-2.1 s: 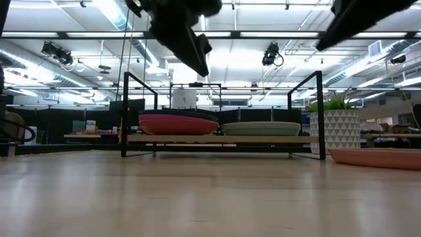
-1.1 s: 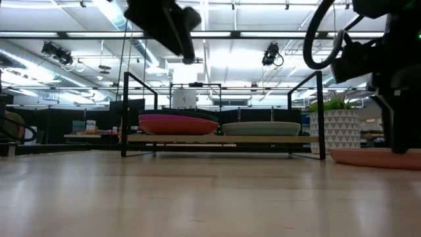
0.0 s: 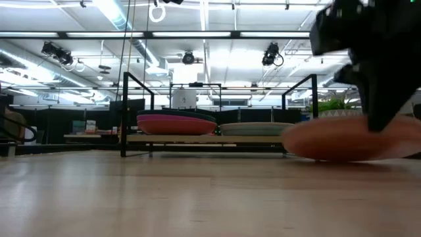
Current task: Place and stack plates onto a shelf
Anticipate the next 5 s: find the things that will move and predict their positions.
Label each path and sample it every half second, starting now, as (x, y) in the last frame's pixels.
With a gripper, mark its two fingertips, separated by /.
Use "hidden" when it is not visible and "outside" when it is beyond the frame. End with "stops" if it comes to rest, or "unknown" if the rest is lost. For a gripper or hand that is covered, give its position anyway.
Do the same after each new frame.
salmon orange plate: (355, 138) (314, 126) (272, 115) (256, 114) (256, 120) (256, 123) stops
robot's left gripper: (181, 2)/outside outside outside outside outside outside outside (190, 2)/outside outside (205, 2)/outside (250, 56)/(235, 64)
robot's right gripper: (376, 134)/(374, 134) (317, 71)/(315, 70) (279, 106)/(278, 105) (269, 117)/(268, 117) (269, 122)/(268, 121) (268, 109)/(265, 107) (314, 98)/(307, 99) outside outside outside (358, 107)/(357, 107)

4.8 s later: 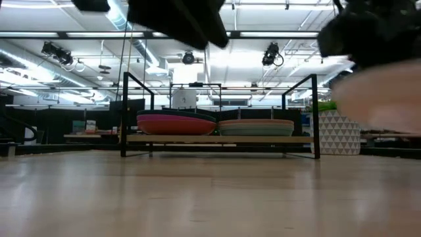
peach plate with writing: (407, 97) (393, 68) (380, 44) (365, 38) (345, 37) (317, 75) (278, 90) (255, 103) (255, 116) (256, 122) (256, 122)
robot's left gripper: (224, 45)/(205, 47) (281, 48)/(270, 61) (299, 30)/(289, 47) (312, 13)/(298, 32) (304, 23)/(299, 29) (254, 79)/(250, 84) (243, 88)/(242, 92) (245, 100)/(245, 103) (251, 88)/(250, 97) (244, 89)/(240, 88) (166, 81)/(157, 63)
robot's right gripper: (384, 123)/(383, 123) (347, 106)/(347, 107) (343, 96)/(343, 97) (333, 92)/(333, 93) (325, 88)/(321, 94) (312, 25)/(309, 31) (321, 12)/(318, 19) (324, 13)/(320, 19) (325, 14)/(321, 20) (339, 22)/(334, 28) (322, 20)/(316, 25)

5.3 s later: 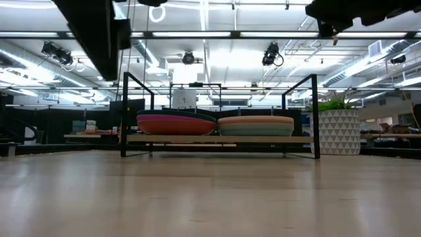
blue-grey plate: hidden hidden hidden hidden (32, 122) (164, 45) (189, 81) (181, 97) (175, 109) (175, 112) (176, 113)
robot's left gripper: (114, 81)/(106, 63) outside outside outside outside (182, 13)/(182, 12) (187, 78)/(187, 78) (182, 96)/(182, 96) (178, 108)/(178, 110) (193, 60)/(194, 62) (171, 21)/(172, 14)
robot's right gripper: (311, 6)/(306, 10) (302, 19)/(297, 21) (299, 34)/(294, 35) (298, 39)/(293, 39) (298, 39)/(293, 39) (298, 32)/(292, 32) (299, 33)/(293, 35) (300, 34)/(294, 35) (303, 35)/(297, 36) (304, 44)/(299, 45) (339, 8)/(335, 10)

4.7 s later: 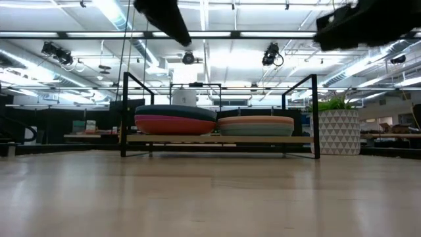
robot's left gripper: (189, 47)/(190, 46) (159, 24)/(159, 17) (143, 31)/(141, 25) (113, 32)/(109, 25) (94, 46)/(88, 40) (92, 57)/(88, 52) (97, 33)/(97, 33) (103, 55)/(103, 55) (88, 52)/(88, 52) (69, 53)/(68, 53) (66, 62)/(65, 62)
robot's right gripper: (315, 44)/(309, 46) (341, 16)/(341, 16) (336, 42)/(336, 42) (335, 61)/(335, 61) (327, 60)/(327, 61) stops

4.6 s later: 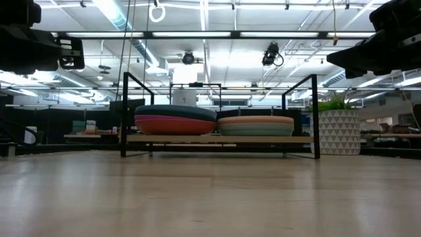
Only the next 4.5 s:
robot's left gripper: (60, 53)/(59, 53) (67, 63)/(66, 63) (70, 52)/(70, 52) (71, 51)/(70, 50) (70, 57)/(69, 57) (72, 62)/(71, 61) stops

